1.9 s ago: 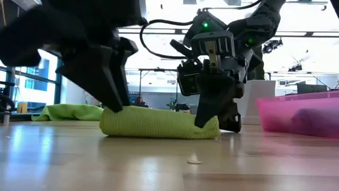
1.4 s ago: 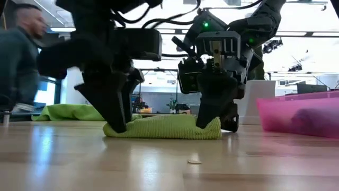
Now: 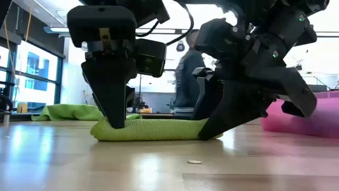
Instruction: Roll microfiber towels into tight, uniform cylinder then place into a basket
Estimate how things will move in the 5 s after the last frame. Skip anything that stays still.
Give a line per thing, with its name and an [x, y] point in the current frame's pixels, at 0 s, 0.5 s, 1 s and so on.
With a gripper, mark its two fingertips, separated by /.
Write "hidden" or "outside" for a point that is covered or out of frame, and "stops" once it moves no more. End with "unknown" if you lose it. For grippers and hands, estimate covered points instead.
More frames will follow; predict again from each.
yellow-green ribbed towel: [156, 130] [161, 128] [165, 125] [175, 124] [180, 123] [166, 124] [155, 125] [151, 125] [146, 126] [152, 125] [157, 124]
robot's left gripper: [115, 128]/[113, 122] [117, 119]/[115, 111] [132, 79]/[124, 70] [144, 83]/[136, 86] [149, 113]/[143, 121] [115, 126]/[114, 125] [103, 132]/[102, 131] [108, 129]/[108, 127] [110, 128]/[109, 126] [110, 128]/[107, 122] [114, 95]/[108, 90]
robot's right gripper: [200, 137]/[190, 129] [202, 140]/[197, 138] [210, 136]/[209, 137] [207, 123]/[208, 124] [210, 122]/[210, 124] [206, 116]/[204, 125] [222, 100]/[202, 100] [212, 127]/[197, 118] [192, 139]/[182, 129] [192, 146]/[190, 144] [208, 145]/[208, 146]

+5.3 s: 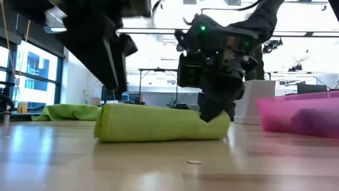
yellow-green ribbed towel: [161, 124] [162, 124] [162, 125] [162, 124] [160, 122] [158, 125] [152, 126] [155, 124] [163, 122] [168, 123] [168, 126]
robot's left gripper: [125, 78]/[116, 73] [136, 74]/[132, 72] [132, 100]/[127, 101] [121, 120]/[119, 120] [117, 124]/[117, 123] [120, 123]/[119, 122] [110, 118]/[109, 116] [110, 116]/[109, 114] [116, 79]/[110, 71] [136, 73]/[130, 71] [133, 117]/[127, 122]
robot's right gripper: [210, 131]/[210, 132] [204, 128]/[204, 128] [203, 128]/[203, 128] [202, 107]/[199, 117] [211, 91]/[198, 90] [202, 133]/[193, 126] [199, 136]/[187, 132] [202, 137]/[201, 137] [221, 132]/[221, 133] [214, 131]/[214, 132] [213, 130]/[213, 131]

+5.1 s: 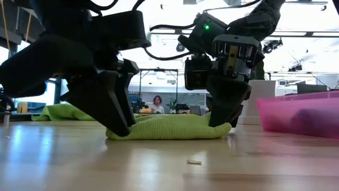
yellow-green ribbed towel: [168, 127] [171, 126] [168, 127] [164, 127] [161, 128] [159, 128] [156, 127] [162, 123] [172, 122] [177, 122] [176, 121]
robot's left gripper: [132, 119]/[126, 123] [135, 120]/[133, 122] [123, 129]/[116, 127] [110, 130]/[102, 118] [121, 123]/[118, 105] [120, 116]/[117, 94] [121, 108]/[116, 90] [115, 92]/[102, 88] [140, 77]/[131, 78] [147, 109]/[141, 117] [123, 130]/[116, 126]
robot's right gripper: [213, 130]/[213, 131] [213, 130]/[213, 131] [212, 130]/[212, 130] [235, 93]/[218, 106] [221, 109]/[202, 100] [202, 139]/[193, 129] [202, 144]/[202, 144] [204, 132]/[204, 132] [203, 123]/[203, 123] [204, 123]/[204, 123] [199, 100]/[199, 113]

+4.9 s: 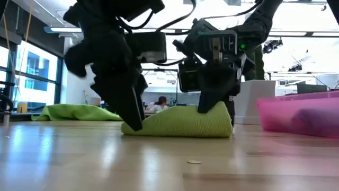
yellow-green ribbed towel: [179, 121] [174, 119] [178, 120] [189, 121] [190, 124] [188, 127] [201, 118] [259, 81] [333, 68] hidden hidden
robot's left gripper: [134, 128]/[127, 128] [118, 130]/[114, 121] [131, 127]/[131, 114] [147, 120]/[152, 105] [152, 118]/[158, 102] [152, 115]/[157, 97] [143, 87]/[143, 63] [150, 48]/[149, 25] [166, 42]/[169, 23] [173, 37]/[177, 18] [174, 36]/[178, 17]
robot's right gripper: [201, 112]/[202, 122] [192, 62]/[185, 70] [202, 52]/[191, 56] [195, 94]/[187, 92] [201, 117]/[187, 110] [200, 141]/[193, 133] [206, 135]/[206, 135] [256, 69]/[256, 69] outside outside outside

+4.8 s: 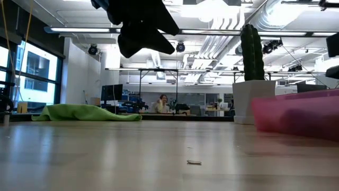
green microfiber towel: [84, 114] [84, 114] [84, 114] [84, 114] [86, 114] [108, 116] [142, 120] [159, 126] [171, 131] [183, 137] [170, 137]
robot's left gripper: [175, 36]/[178, 17] [176, 40]/[180, 22] [144, 81]/[150, 83] [112, 98]/[120, 99] [114, 113]/[122, 114] [133, 116]/[140, 117] [179, 100]/[181, 97] [194, 82]/[201, 80] [176, 127]/[186, 127] [185, 133]/[186, 134] [197, 64]/[200, 53]
robot's right gripper: outside outside [271, 35]/[269, 41] [238, 45]/[246, 49] [233, 46]/[241, 50] [233, 49]/[240, 53] [255, 50]/[254, 62] [261, 48]/[258, 62] [261, 48]/[259, 62] [260, 47]/[258, 61] [239, 19]/[239, 41]

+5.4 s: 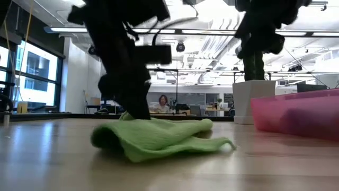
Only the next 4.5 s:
green microfiber towel: [160, 137] [160, 132] [161, 126] stops
pink plastic basket: [297, 115] [297, 115] [297, 115] [298, 99] [292, 112] [287, 115] stops
robot's left gripper: [152, 111]/[153, 115] [149, 123]/[154, 124] [136, 123]/[145, 125] stops
robot's right gripper: [235, 37]/[237, 56] [234, 77]/[241, 100] [225, 91]/[235, 104] [216, 126]/[228, 134] [219, 114]/[229, 125] [209, 69]/[216, 87] [208, 88]/[212, 101] [213, 96]/[216, 106] [213, 98]/[208, 103] [223, 129]/[217, 127]

